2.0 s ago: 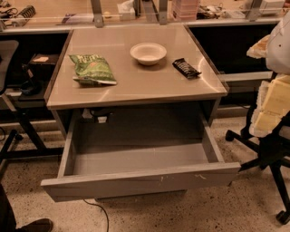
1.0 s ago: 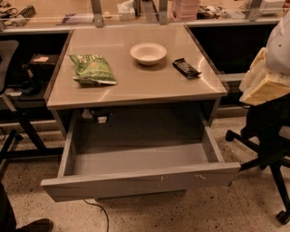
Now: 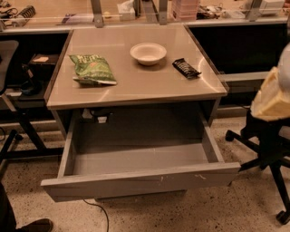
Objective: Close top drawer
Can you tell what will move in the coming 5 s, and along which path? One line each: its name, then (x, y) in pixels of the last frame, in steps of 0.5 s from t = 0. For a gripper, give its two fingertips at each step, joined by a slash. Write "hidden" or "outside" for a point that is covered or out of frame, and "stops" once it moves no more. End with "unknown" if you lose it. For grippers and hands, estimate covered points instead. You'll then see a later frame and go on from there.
yellow padded robot gripper: (251, 108)/(253, 114) (259, 150)/(261, 156) (256, 160)/(258, 166) (244, 186)/(245, 192) (238, 198)/(240, 204) (232, 204)/(233, 210) (217, 202)/(218, 208) (211, 193)/(212, 199) (205, 183)/(206, 189) (201, 177)/(202, 183) (201, 177)/(202, 184)

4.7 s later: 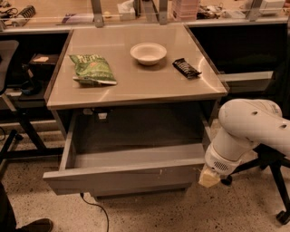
gray wooden drawer: (140, 147) (140, 144) (139, 137) (139, 135) (139, 135) (139, 135) (139, 135) (139, 135) (138, 131) (138, 129) (138, 129)
yellow padded robot gripper: (201, 177)/(202, 183) (203, 171)/(201, 189) (209, 154)/(201, 205) (208, 156)/(201, 203) (204, 169)/(201, 194) (199, 175)/(200, 182) (193, 167)/(195, 172) (189, 159)/(190, 165) (185, 153)/(187, 158) (183, 149)/(184, 155) (183, 149)/(184, 155)

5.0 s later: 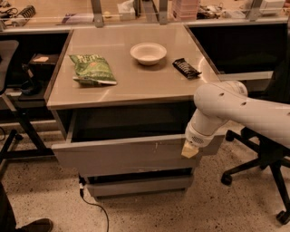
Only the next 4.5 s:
gray wooden drawer: (138, 129) (138, 126) (138, 123) (138, 121) (138, 121) (138, 121) (138, 121) (137, 119) stops
yellow padded robot gripper: (183, 149)/(184, 155) (185, 143)/(183, 162) (187, 136)/(182, 169) (187, 135)/(182, 171) (184, 143)/(183, 164) (181, 143)/(182, 152) (177, 137)/(179, 142) (178, 135)/(179, 140) (178, 133)/(178, 143) (180, 131)/(177, 146)

